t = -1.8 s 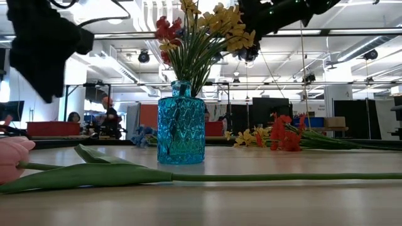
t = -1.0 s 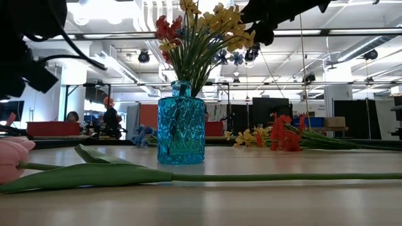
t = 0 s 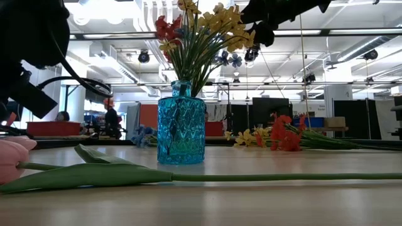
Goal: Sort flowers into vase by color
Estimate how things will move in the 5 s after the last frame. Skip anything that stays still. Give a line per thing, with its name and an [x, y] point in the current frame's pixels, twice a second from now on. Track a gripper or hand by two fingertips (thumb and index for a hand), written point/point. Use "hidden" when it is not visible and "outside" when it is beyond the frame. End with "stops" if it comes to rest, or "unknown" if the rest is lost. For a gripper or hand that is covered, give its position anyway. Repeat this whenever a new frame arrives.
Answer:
pink tulip: [17, 144] [26, 131] [54, 78] [85, 31] hidden [173, 30] [148, 34] [144, 37] [160, 37] [172, 35] [180, 33]
robot's left gripper: outside outside [42, 82]/[42, 82] outside outside outside outside outside outside outside outside

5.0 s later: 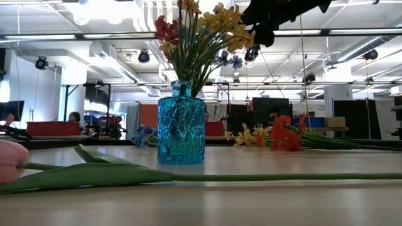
pink tulip: [180, 33] [166, 30] [172, 31] [176, 33] [181, 35] [179, 36] stops
robot's right gripper: [231, 28]/[235, 43] [231, 28]/[235, 43] outside outside outside outside outside stops

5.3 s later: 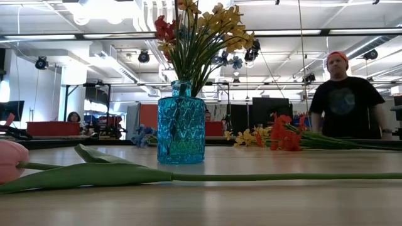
pink tulip: [178, 40] [178, 41] [176, 44] [174, 48] [176, 50] [180, 49] [185, 46] [188, 43] stops
human hand on the right: outside outside outside [320, 138]/[323, 144] [322, 138]/[324, 144] [324, 130]/[322, 136] [326, 115]/[316, 122] [327, 107]/[312, 113] stops
robot's left gripper: outside outside outside outside outside outside [180, 21]/[183, 8] [157, 24]/[157, 5] [142, 22]/[140, 3] [141, 20]/[140, 4] [138, 11]/outside
robot's right gripper: outside outside outside outside outside outside outside outside [350, 51]/[354, 63] [369, 110]/[377, 109] [337, 119]/[349, 118]

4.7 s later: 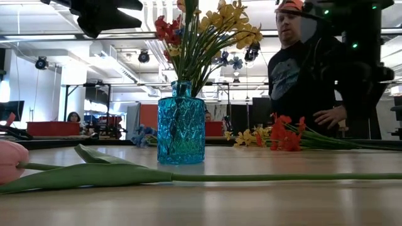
red flower bunch: [309, 136] [309, 136] [309, 136] [308, 136] [301, 119] [290, 68] [266, 32] [244, 31] [231, 32] [219, 31] [206, 30]
human hand on the right: [329, 109]/[313, 115] [327, 110]/[314, 115] [327, 110]/[314, 115] [327, 111]/[313, 117] [327, 111]/[313, 116] [328, 110]/[313, 115] [329, 110]/[313, 115] [328, 110]/[312, 116] [324, 112]/[308, 117] [318, 114]/[303, 119] [311, 120]/[294, 127]
robot's left gripper: [140, 22]/[141, 8] [135, 4]/outside [137, 15]/[138, 2] [138, 20]/[140, 6] [142, 2]/outside [137, 10]/[142, 1] [138, 35]/[138, 32] [131, 55]/[134, 53] [127, 64]/[131, 65] [126, 78]/[130, 81] [126, 78]/[130, 81]
robot's right gripper: [357, 116]/[368, 114] [329, 121]/[338, 121] [343, 144]/[351, 139] [340, 151]/[346, 149] [341, 145]/[342, 144] [308, 85]/[308, 86] [262, 46]/[263, 46] [235, 46]/[235, 47] [222, 46]/[222, 47] [203, 34]/[203, 35] [194, 40]/[194, 41]

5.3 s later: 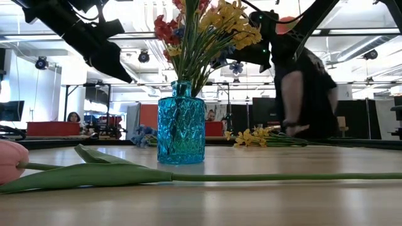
red flower bunch: [199, 31] [194, 33] [191, 34] [185, 35] [182, 36] stops
robot's left gripper: [126, 78]/[130, 81] [126, 78]/[130, 81] [126, 77]/[131, 80] [137, 76]/[138, 76] stops
robot's right gripper: [191, 42]/[191, 43] [190, 46]/[190, 46] [189, 48]/[189, 49] [186, 48]/[186, 48] [183, 54]/[183, 54] [183, 54]/[183, 55] [183, 52]/[184, 56] [186, 44]/[186, 48] [187, 52]/[187, 52] [188, 58]/[188, 58] [189, 64]/[189, 65]

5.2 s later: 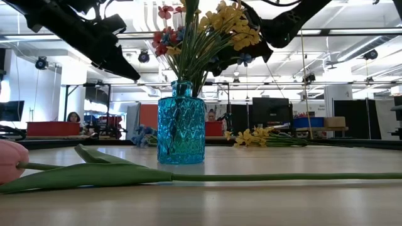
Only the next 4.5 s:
red flower bunch: [183, 40] [183, 40] [182, 39] [180, 41] [178, 44] [175, 47] stops
robot's left gripper: [137, 78]/[138, 78] [136, 78]/[138, 78] [136, 78]/[138, 78] [136, 78]/[138, 78] [136, 78]/[138, 78] [136, 78]/[138, 78] [135, 79]/[137, 79] [135, 79]/[137, 79] [136, 78]/[138, 78] [154, 72]/[156, 68]
robot's right gripper: [190, 66]/[190, 66] [190, 62]/[190, 62] [189, 57]/[189, 61] [188, 52]/[188, 56] [189, 61]/[189, 61] [190, 66]/[190, 67] [191, 56]/[192, 61] [207, 62]/[209, 66] [208, 64]/[208, 71] [207, 60]/[206, 68]

